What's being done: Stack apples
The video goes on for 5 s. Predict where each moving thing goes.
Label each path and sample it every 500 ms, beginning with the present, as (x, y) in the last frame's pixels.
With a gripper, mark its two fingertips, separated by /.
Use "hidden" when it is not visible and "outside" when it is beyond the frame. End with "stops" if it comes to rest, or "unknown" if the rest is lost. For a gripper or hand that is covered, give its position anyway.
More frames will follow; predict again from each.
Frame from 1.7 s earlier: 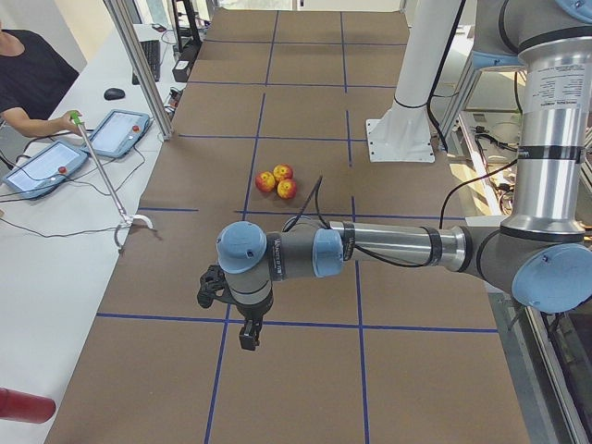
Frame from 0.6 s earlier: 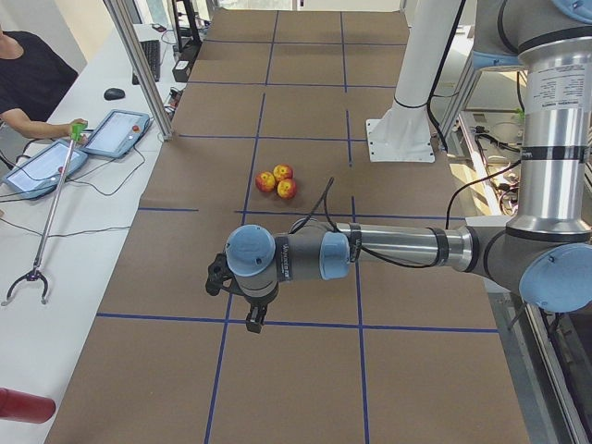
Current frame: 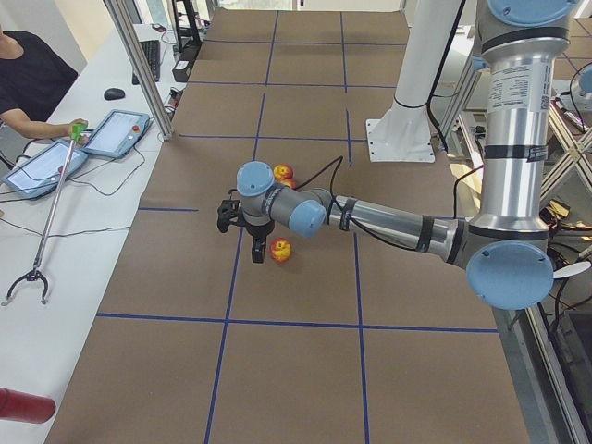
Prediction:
red-yellow apple: (280, 250) (280, 250) (280, 250) (280, 250) (281, 246) (282, 235) (282, 221) (278, 186) (278, 176) (278, 169) (278, 170)
black robot gripper: (258, 262)/(260, 247) (267, 253)/(268, 239) (272, 253)/(273, 239) (274, 258)/(276, 244) (277, 258)/(279, 244) (278, 247)/(280, 234) (279, 233)/(281, 220) (276, 197)/(278, 185) (276, 186)/(278, 175) (277, 179)/(278, 168) (277, 179)/(278, 168)

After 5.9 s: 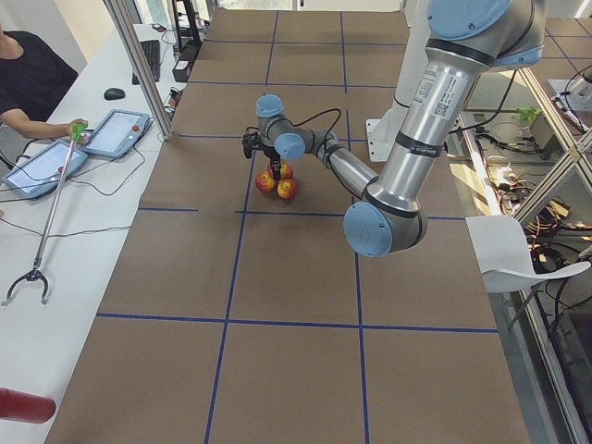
black robot gripper: (277, 179)/(278, 168) (269, 188)/(271, 176) (261, 196)/(264, 184) (253, 204)/(256, 192) (254, 262)/(258, 248) (257, 326)/(260, 309) (261, 369)/(265, 350) (271, 372)/(274, 352) (274, 371)/(276, 352) stops

